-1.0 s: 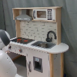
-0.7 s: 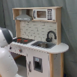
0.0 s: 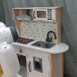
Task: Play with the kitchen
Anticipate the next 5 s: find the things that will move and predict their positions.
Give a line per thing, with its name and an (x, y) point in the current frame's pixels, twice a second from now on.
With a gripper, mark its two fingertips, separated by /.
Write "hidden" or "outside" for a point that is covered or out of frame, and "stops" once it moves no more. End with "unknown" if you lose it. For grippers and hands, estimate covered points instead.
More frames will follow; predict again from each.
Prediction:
white toy oven door with window: hidden hidden hidden hidden (5, 66) (5, 66) (5, 66) (3, 67) (2, 67) (1, 66) (1, 66)
robot gripper: outside (6, 63)/(9, 61) (7, 63)/(10, 62) (8, 64)/(11, 62) (9, 65)/(12, 63) (9, 66)/(12, 63) (7, 66)/(11, 62) (5, 66)/(8, 62) (4, 65)/(7, 61) (2, 65)/(5, 61) (1, 66)/(3, 63)

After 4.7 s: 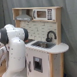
robot gripper: (1, 65)/(4, 61) (0, 66)/(2, 63) (0, 67)/(2, 63) (1, 67)/(4, 63) (0, 68)/(4, 64) (0, 68)/(3, 64) outside outside outside outside outside

